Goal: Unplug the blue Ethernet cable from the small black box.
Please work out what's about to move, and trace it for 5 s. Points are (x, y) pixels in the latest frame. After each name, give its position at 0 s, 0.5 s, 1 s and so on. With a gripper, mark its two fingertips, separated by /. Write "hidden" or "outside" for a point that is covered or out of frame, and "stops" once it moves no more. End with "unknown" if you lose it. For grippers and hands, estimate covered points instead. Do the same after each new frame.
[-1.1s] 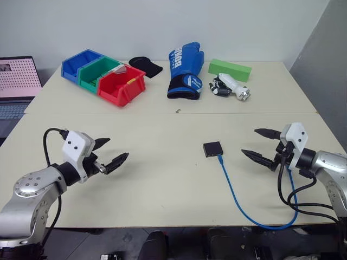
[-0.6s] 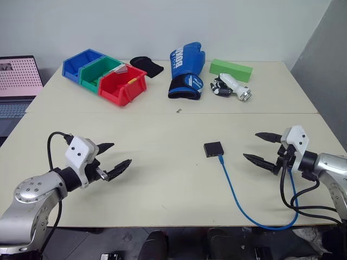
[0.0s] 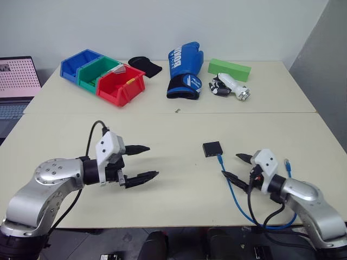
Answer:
small black box: (213, 149) (213, 149) (206, 149) (187, 156) (174, 161) (172, 154) (170, 150) (169, 153) (168, 156) (168, 158) (167, 160)
blue Ethernet cable: (256, 223) (256, 223) (256, 213) (253, 194) (248, 182) (247, 177) (245, 171) (244, 173) (243, 176) (243, 177) (243, 179)
left gripper: (150, 148)/(159, 172) (160, 153)/(164, 180) (161, 147)/(166, 171) (167, 146)/(173, 163) (171, 147)/(177, 160) (172, 146)/(177, 157) (171, 149)/(175, 153) (171, 152)/(174, 156) (171, 155)/(173, 160) (171, 158)/(173, 163) (170, 159)/(172, 164)
right gripper: (236, 155)/(221, 171) (228, 154)/(211, 162) (219, 152)/(214, 156) (201, 148)/(200, 153) (186, 148)/(187, 154) (184, 141)/(185, 146) (182, 136)/(183, 142) (182, 139)/(182, 149) (182, 143)/(181, 157) (181, 145)/(178, 162) (178, 148)/(176, 162)

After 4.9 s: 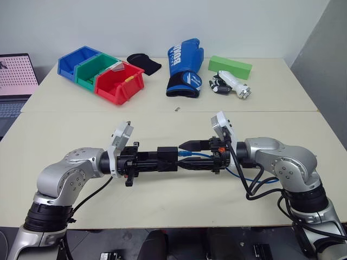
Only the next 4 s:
small black box: (168, 159) (167, 161) (169, 161) (152, 155) (148, 148) (122, 126) (101, 131) (101, 134) (101, 134)
blue Ethernet cable: (243, 178) (243, 181) (244, 182) (252, 184) (259, 180) (261, 179) stops
left gripper: (170, 159)/(172, 164) (170, 160)/(172, 166) (171, 160)/(173, 166) (155, 154)/(157, 160) (150, 147)/(153, 152) (121, 126)/(126, 129) (96, 130)/(108, 132) (92, 140)/(112, 142) (92, 149)/(109, 159)
right gripper: (178, 147)/(176, 163) (178, 153)/(177, 158) (179, 152)/(179, 156) (201, 144)/(200, 147) (222, 120)/(214, 127) (204, 113)/(196, 133) (181, 122)/(177, 145) (194, 123)/(189, 145) (224, 123)/(216, 141)

